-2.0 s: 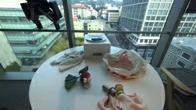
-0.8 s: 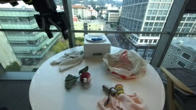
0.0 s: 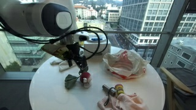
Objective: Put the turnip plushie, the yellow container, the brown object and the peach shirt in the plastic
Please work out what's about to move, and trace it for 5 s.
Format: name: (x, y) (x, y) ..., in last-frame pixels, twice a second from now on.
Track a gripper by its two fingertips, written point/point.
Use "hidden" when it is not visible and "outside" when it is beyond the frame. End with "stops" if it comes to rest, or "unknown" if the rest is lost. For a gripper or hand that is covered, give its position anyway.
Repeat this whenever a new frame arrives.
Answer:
red turnip plushie with green leaves: (79, 79) (79, 79) (79, 79) (84, 77) (94, 73) (107, 69) (120, 66) (122, 63) (122, 65) stops
gripper: (82, 71)/(71, 66) (88, 83)/(78, 77) (90, 81)/(83, 77) (89, 77)/(86, 76) (105, 64)/(104, 64) (121, 48)/(119, 48) (127, 56)/(126, 57) (128, 59)/(123, 59) (124, 52)/(113, 53) (111, 72)/(98, 70) (114, 89)/(99, 84)

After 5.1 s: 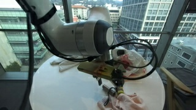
yellow container: (119, 90) (119, 90) (119, 88) (118, 87) (115, 68) (120, 62) (115, 66) (114, 67) hidden hidden hidden
gripper: (117, 90)/(101, 85) (123, 91)/(107, 87) (127, 92)/(113, 89) (124, 91)/(116, 90) (118, 67)/(112, 67) (125, 60)/(119, 61) (123, 60)/(113, 62) (110, 69)/(97, 69) (111, 85)/(95, 85) (116, 89)/(101, 89) (117, 94)/(104, 94)

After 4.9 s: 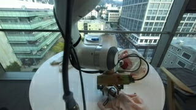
brown cylinder with black strap: (109, 91) (109, 89) (105, 62) (116, 44) (127, 26) (129, 22) (128, 35) (127, 49) hidden (112, 61) (110, 60)
peach shirt: (123, 104) (121, 102) (114, 93) (118, 76) (122, 59) (126, 55) (126, 58) (126, 62) (123, 66) (121, 65) (120, 64)
gripper: (117, 94)/(104, 94) (112, 94)/(107, 94) (110, 68)/(106, 69) (123, 40)/(120, 43) (133, 27)/(130, 30) (133, 19)/(130, 21) (132, 31)/(129, 34) (131, 53)/(128, 54) (125, 64)/(122, 65) (121, 63)/(115, 63) (113, 48)/(103, 49)

